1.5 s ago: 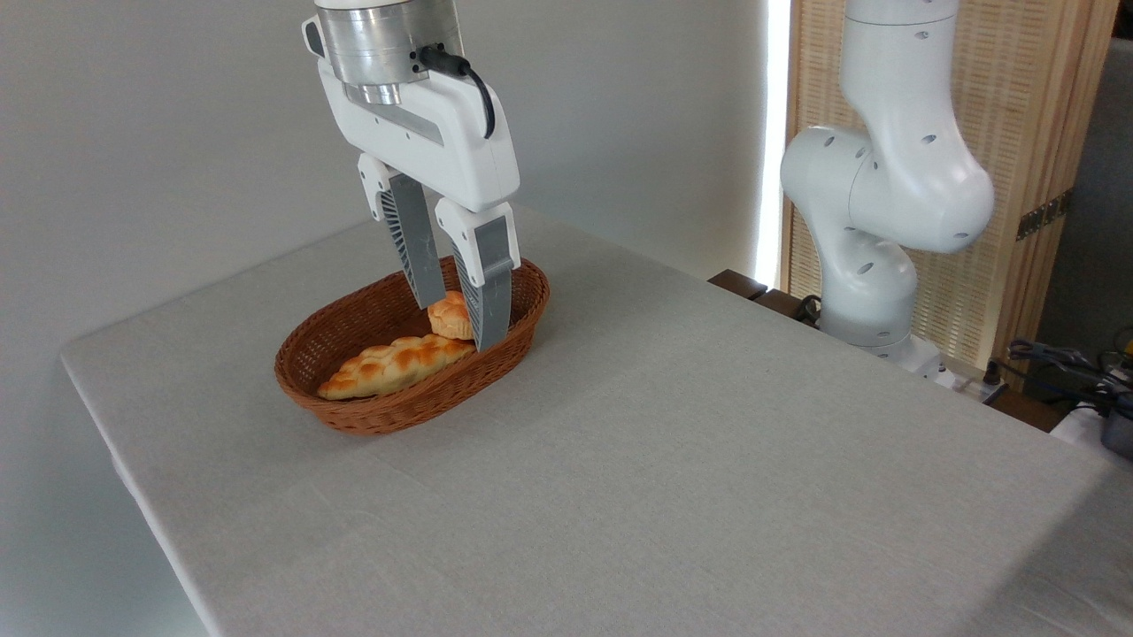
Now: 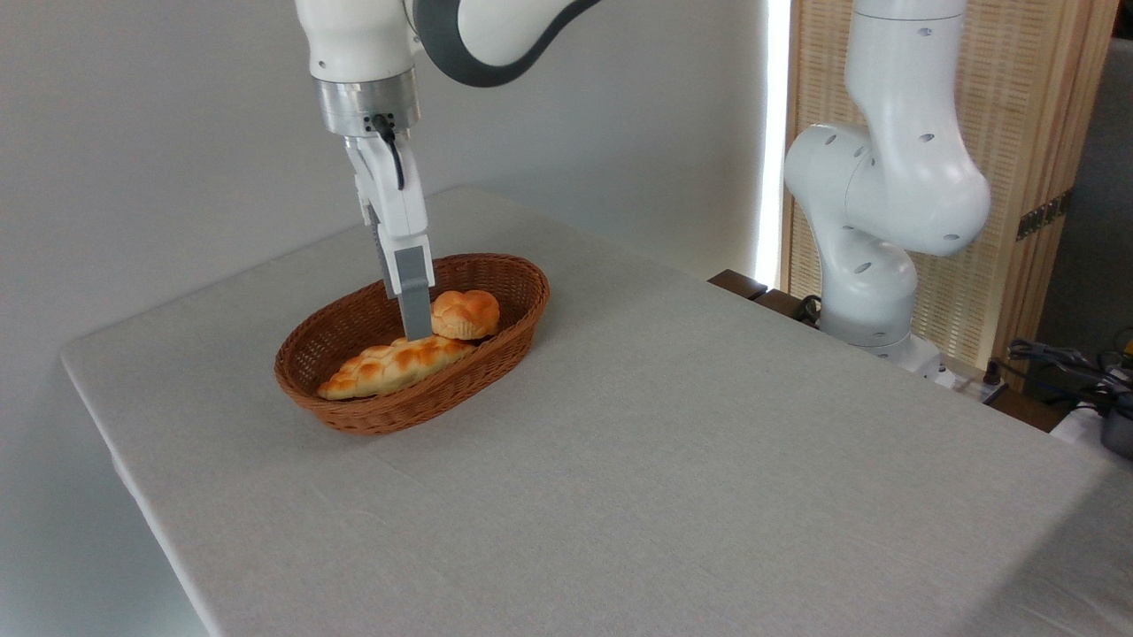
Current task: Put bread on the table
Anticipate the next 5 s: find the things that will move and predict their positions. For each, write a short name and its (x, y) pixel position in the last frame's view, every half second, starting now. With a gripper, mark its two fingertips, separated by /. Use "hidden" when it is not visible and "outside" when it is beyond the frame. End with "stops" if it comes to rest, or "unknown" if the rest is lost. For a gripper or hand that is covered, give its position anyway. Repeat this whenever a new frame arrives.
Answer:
round bread roll: (464, 315) (464, 315) (464, 315) (463, 312) (462, 308) (461, 380) (461, 453) (460, 526) (464, 545) stops
robot gripper: (418, 338)/(400, 294) (441, 314)/(425, 276) (465, 327)/(450, 288) (468, 325)/(455, 293) (466, 317)/(455, 294) (466, 388)/(454, 362) (467, 458)/(454, 429) (467, 529)/(453, 497) (441, 488)/(409, 435) (457, 368)/(400, 326) (430, 324)/(377, 280)

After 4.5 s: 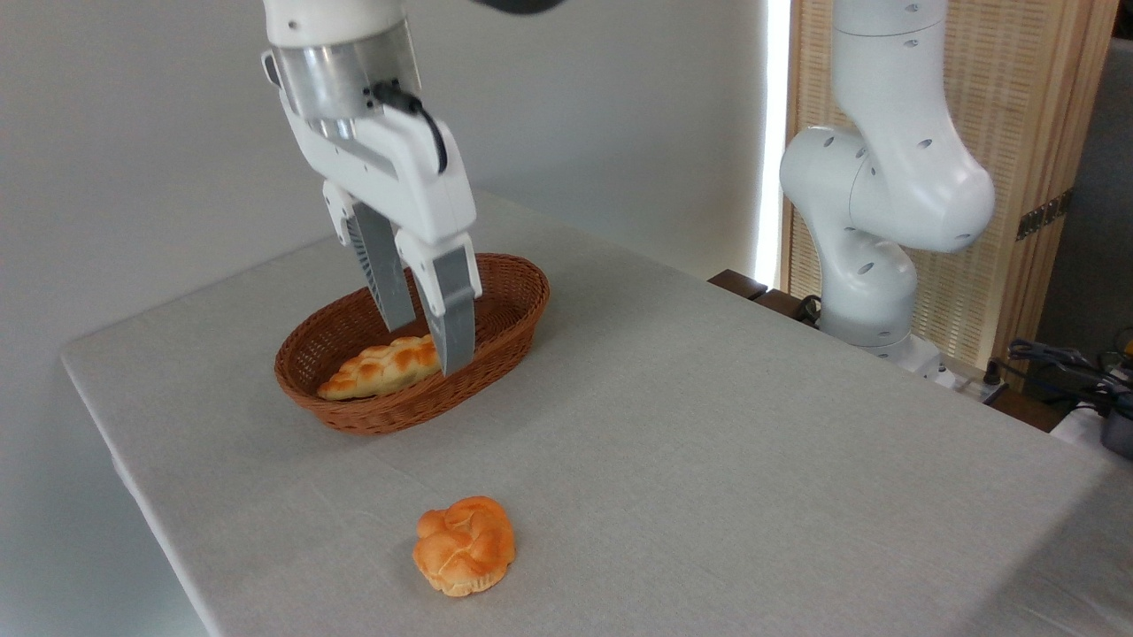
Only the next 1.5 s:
robot gripper: (457, 368)/(400, 326) (430, 324)/(377, 280) (462, 336)/(404, 294) (482, 343)/(420, 303)

